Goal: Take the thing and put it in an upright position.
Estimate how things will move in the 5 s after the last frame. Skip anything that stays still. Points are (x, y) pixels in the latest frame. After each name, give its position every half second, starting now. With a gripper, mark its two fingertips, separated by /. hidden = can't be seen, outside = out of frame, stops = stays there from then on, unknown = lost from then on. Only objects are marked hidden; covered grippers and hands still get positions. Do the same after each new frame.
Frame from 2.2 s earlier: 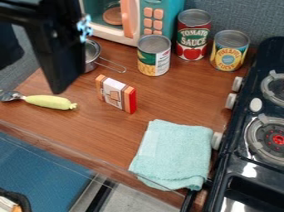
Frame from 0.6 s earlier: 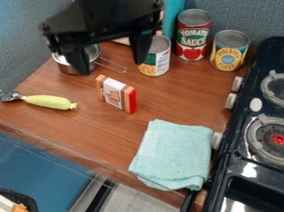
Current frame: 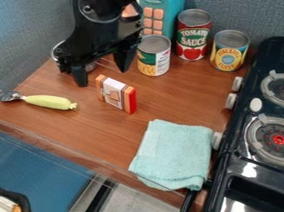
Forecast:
orange and white cracker box: (116, 94) (116, 94) (116, 94) (116, 94) (116, 94) (116, 94) (116, 94) (116, 94) (121, 87) (124, 75) (122, 61)
black robot gripper: (83, 86)/(123, 71) (98, 81)/(130, 67) (108, 80)/(135, 66) (113, 83)/(139, 70) (115, 87)/(142, 75) (107, 89)/(134, 77) (100, 96)/(127, 84) (100, 97)/(124, 85) (110, 84)/(126, 76) (117, 68)/(129, 63) (117, 51)/(129, 47)

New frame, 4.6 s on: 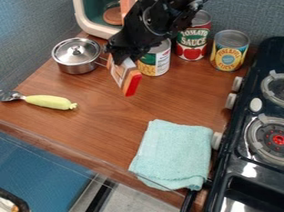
orange and white cracker box: (124, 72) (122, 58) (117, 54) (106, 61) (96, 71) (101, 80) (101, 77) (107, 78) (110, 80) (111, 81) (113, 81)
black robot gripper: (117, 65)/(130, 60) (117, 48)/(129, 44) (113, 44)/(124, 39) (102, 54)/(111, 49) (92, 66)/(102, 60) (99, 76)/(108, 68) (102, 77)/(111, 70) (109, 81)/(118, 72) (112, 82)/(122, 73) (113, 82)/(124, 73) (114, 82)/(126, 73)

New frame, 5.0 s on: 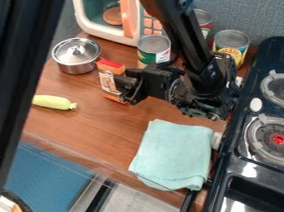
black robot gripper: (114, 82)/(126, 73) (115, 85)/(129, 74) (116, 88)/(133, 75) (118, 89)/(138, 75) (127, 83)/(148, 69) (131, 82)/(150, 67) (132, 86)/(148, 68) (132, 90)/(145, 70) (145, 97)/(159, 73) (139, 86)/(154, 62) (124, 77)/(136, 54)

